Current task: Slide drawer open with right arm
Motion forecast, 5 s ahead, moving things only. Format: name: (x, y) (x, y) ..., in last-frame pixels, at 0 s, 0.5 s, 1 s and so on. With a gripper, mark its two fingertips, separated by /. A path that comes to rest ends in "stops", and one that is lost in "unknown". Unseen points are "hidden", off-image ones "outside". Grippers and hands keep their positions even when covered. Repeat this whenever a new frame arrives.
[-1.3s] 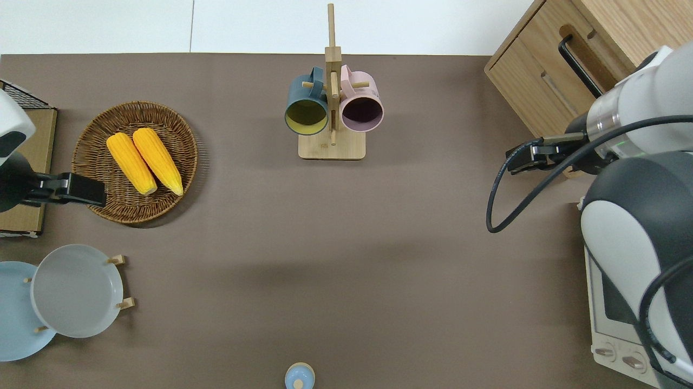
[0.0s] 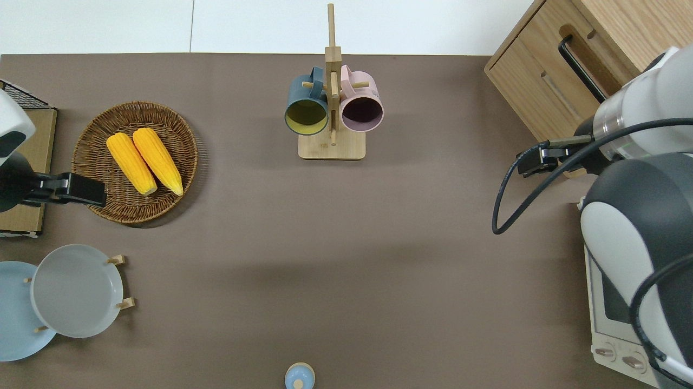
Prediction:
wooden drawer with black handle: (656, 46) (656, 46) (656, 46) (656, 46) (656, 46) (656, 46) (656, 46) (656, 46) (656, 46) (656, 46) (635, 59)
right gripper: outside outside (632, 107)/(630, 116) (607, 101)/(603, 109) (601, 84)/(596, 91) (609, 71)/(602, 79) (612, 67)/(604, 75) (603, 73)/(598, 79) (601, 73)/(597, 79) (601, 73)/(597, 79) (576, 89)/(572, 94)

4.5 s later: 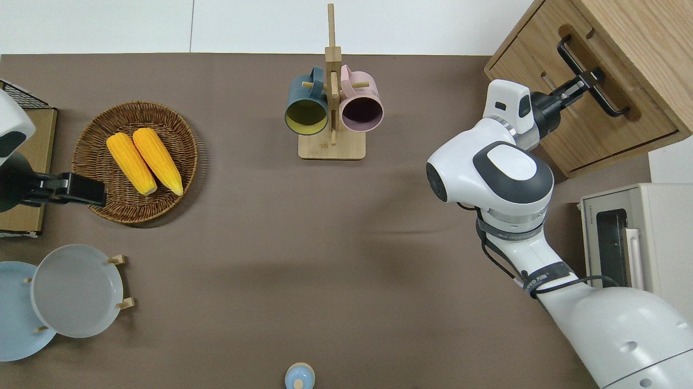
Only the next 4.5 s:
wooden drawer with black handle: (656, 46) (630, 62) (567, 94) (549, 104) (545, 106) (540, 109) stops
small green packet: hidden hidden (538, 126) (517, 138) (513, 141) (508, 144) (510, 145) stops
right gripper: (601, 73)/(597, 79) (571, 91)/(567, 96) (502, 126)/(498, 132) (481, 137)/(477, 143) (477, 140)/(474, 145) (472, 143)/(469, 149) (466, 149)/(463, 155) (460, 155)/(458, 162) (456, 159)/(454, 166) outside

